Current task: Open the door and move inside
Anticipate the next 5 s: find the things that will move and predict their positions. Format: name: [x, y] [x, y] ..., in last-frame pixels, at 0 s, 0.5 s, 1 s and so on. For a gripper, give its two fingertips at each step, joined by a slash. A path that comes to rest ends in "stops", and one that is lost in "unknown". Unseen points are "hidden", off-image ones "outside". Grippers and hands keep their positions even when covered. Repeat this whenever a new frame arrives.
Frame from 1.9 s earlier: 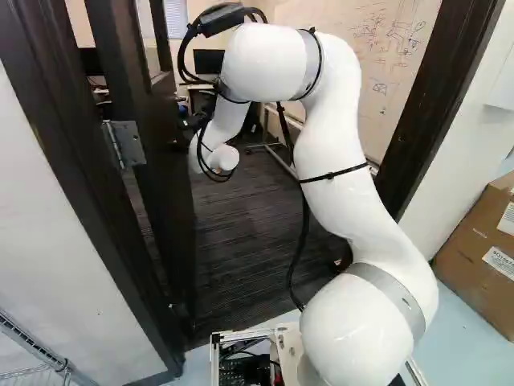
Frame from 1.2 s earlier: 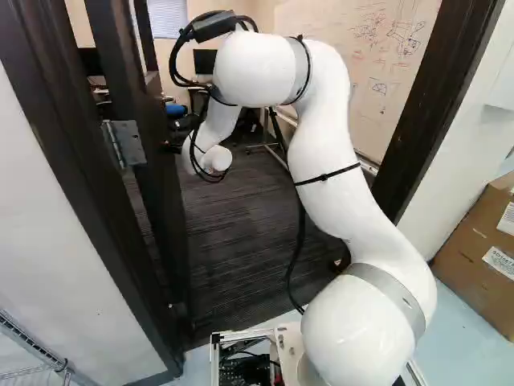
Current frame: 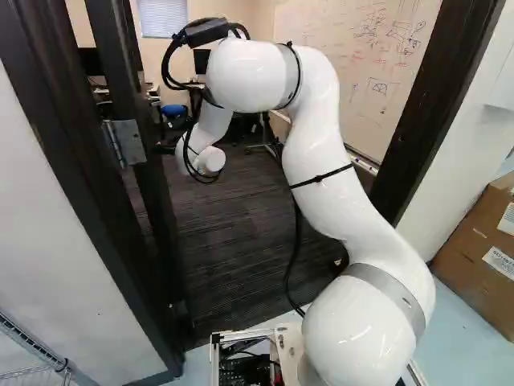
robot's right gripper: [159, 143]/[186, 134] [160, 143]/[188, 134] [171, 141]/[198, 134] [183, 140]/[210, 134] [187, 140]/[214, 134] [195, 140]/[222, 134] [208, 140]/[236, 135] [227, 145]/[257, 141] [246, 155]/[278, 152] [258, 166]/[291, 163] [265, 173]/[299, 171]

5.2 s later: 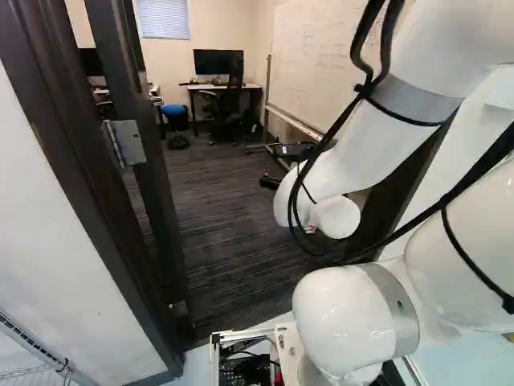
dark door with window and lever handle: [138, 145] [138, 145] [137, 145] [128, 150] [117, 156] [108, 162] [106, 169] [98, 179] [91, 190] [84, 201] [81, 206]

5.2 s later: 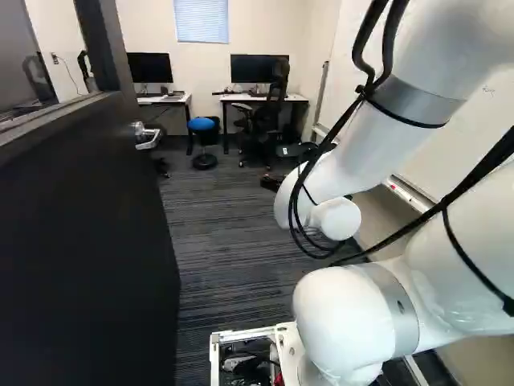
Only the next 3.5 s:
dark door with window and lever handle: [80, 207] [74, 214] [66, 227] [57, 260] [51, 305] [42, 345] [22, 368] [16, 373]

